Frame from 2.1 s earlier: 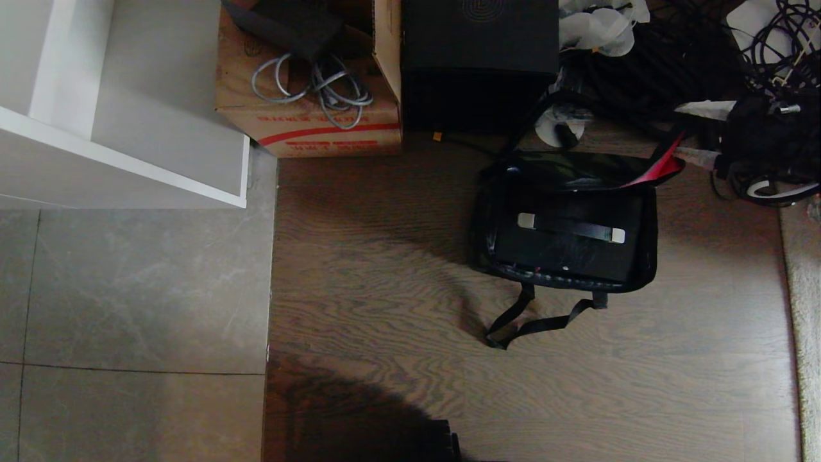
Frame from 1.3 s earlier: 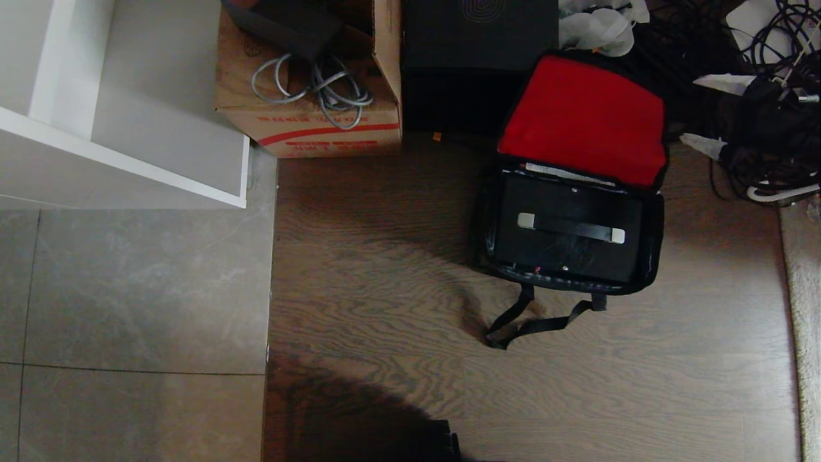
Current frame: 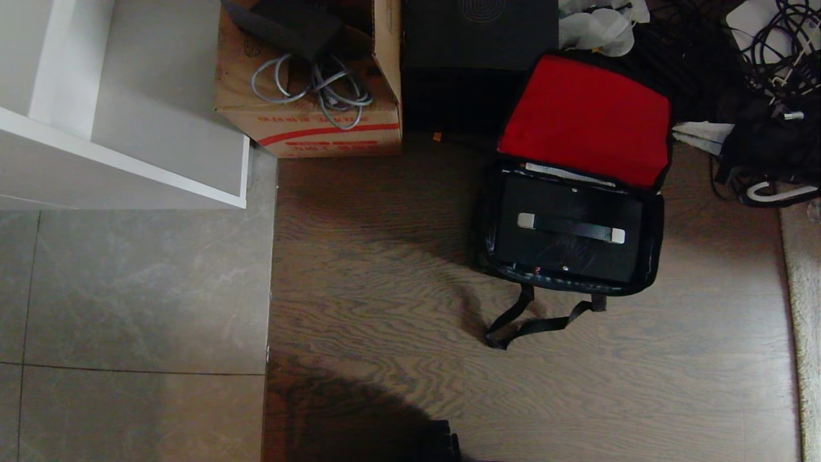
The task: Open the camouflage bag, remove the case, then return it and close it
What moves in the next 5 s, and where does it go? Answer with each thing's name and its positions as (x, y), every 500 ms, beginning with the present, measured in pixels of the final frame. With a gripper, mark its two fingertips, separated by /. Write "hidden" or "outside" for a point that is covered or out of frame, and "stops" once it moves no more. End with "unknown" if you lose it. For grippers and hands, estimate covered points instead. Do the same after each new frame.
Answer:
robot's right gripper: (682, 122)/(681, 123) (677, 134)/(676, 135) (669, 170)/(669, 171) (664, 227)/(664, 228) (664, 264)/(664, 264) (667, 284)/(667, 284) (695, 318)/(696, 318) (768, 408)/(770, 408) outside outside outside

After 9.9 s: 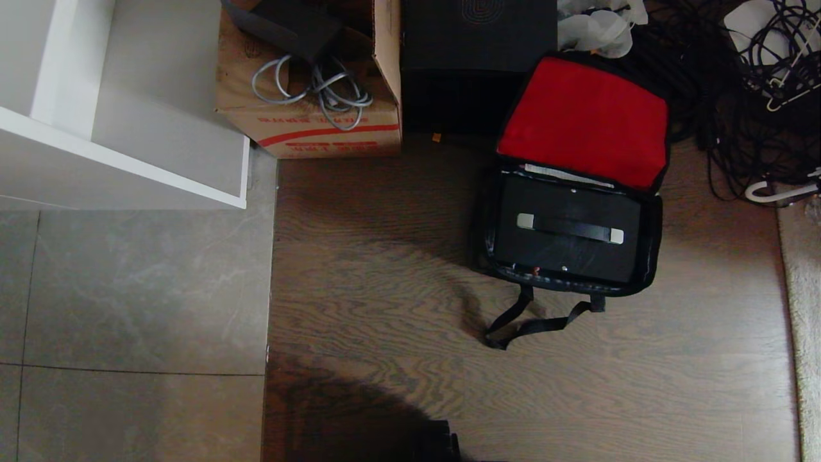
camouflage bag with red lining: (576, 181) (574, 183) (566, 195) (556, 210) stops
black case with handle: (568, 232) (568, 232) (562, 240) (553, 251) stops
robot's right gripper: outside outside outside outside outside outside (796, 317)/(797, 317) (614, 243)/(615, 243) (570, 272)/(571, 272) (593, 287)/(601, 286) (613, 288)/(642, 290)

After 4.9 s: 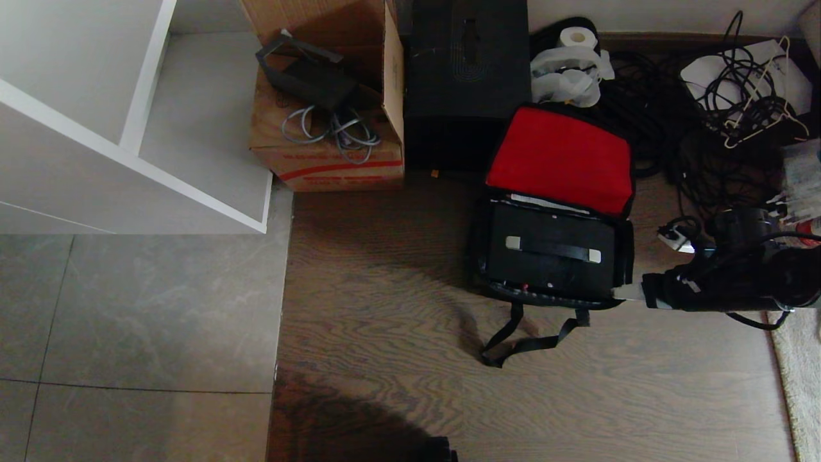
camouflage bag with red lining: (554, 213) (554, 213) (554, 213) (554, 213) (554, 213) (554, 213) (555, 216) (553, 236) (550, 253) (548, 254) (539, 269)
black case with handle: (552, 253) (552, 253) (552, 253) (552, 253) (552, 253) (552, 253) (551, 254) (549, 260) (548, 266) (547, 267) (536, 281)
robot's right gripper: (612, 286)/(638, 286) (608, 289)/(645, 295) (605, 286)/(644, 293) (607, 291)/(648, 300) (611, 294)/(653, 303) (615, 300)/(645, 307) (625, 296)/(626, 297) (618, 314)/(619, 314) (602, 338)/(604, 338) (597, 337)/(598, 338) (571, 342)/(593, 344)

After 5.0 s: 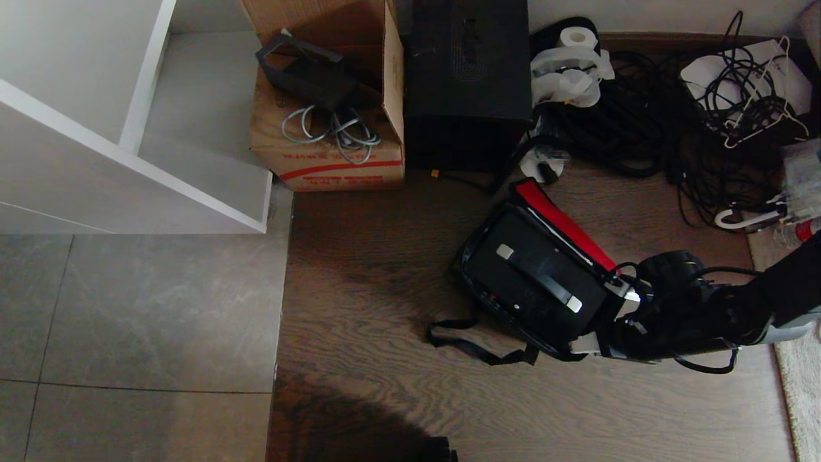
camouflage bag with red lining: (539, 269) (539, 269) (539, 269) (539, 269) (539, 269) (539, 268) (548, 250) (548, 249) (555, 250) (562, 252) (564, 252)
black case with handle: (536, 281) (536, 281) (536, 281) (536, 281) (536, 281) (537, 279) (545, 254) (547, 253) (555, 254) (562, 255) (563, 255)
robot's right gripper: (571, 342)/(593, 344) (546, 291)/(577, 280) (529, 288)/(572, 263) (524, 288)/(570, 262) (527, 281)/(573, 255) (536, 266)/(583, 241) (552, 238)/(601, 214) (560, 247)/(606, 221) (578, 261)/(622, 230) (588, 259)/(630, 227) (587, 258)/(633, 231)

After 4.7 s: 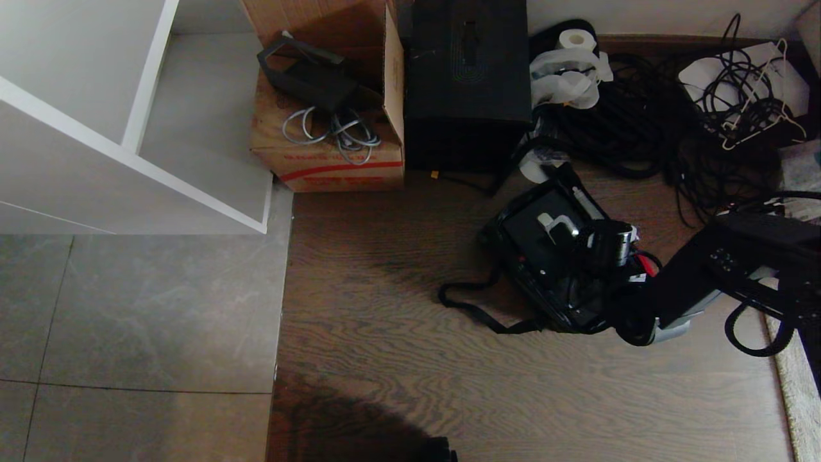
camouflage bag with red lining: (564, 252) (565, 251) (575, 247) (585, 243) (588, 243) (588, 243) (588, 243) (587, 246) (582, 255) (575, 263) (575, 263)
black case with handle: (563, 255) (564, 255) (578, 248) (585, 246) (588, 245) (588, 245) (588, 245) (587, 248) (582, 256) (574, 265) (573, 266)
robot's right gripper: (587, 260)/(630, 229) (588, 256)/(634, 230) (607, 247)/(655, 224) (607, 251)/(652, 230) (599, 252)/(643, 231) (587, 238)/(629, 212) (593, 244)/(625, 220) (604, 248)/(615, 241) (598, 256)/(602, 253) (588, 266)/(592, 264) (585, 274)/(600, 264)

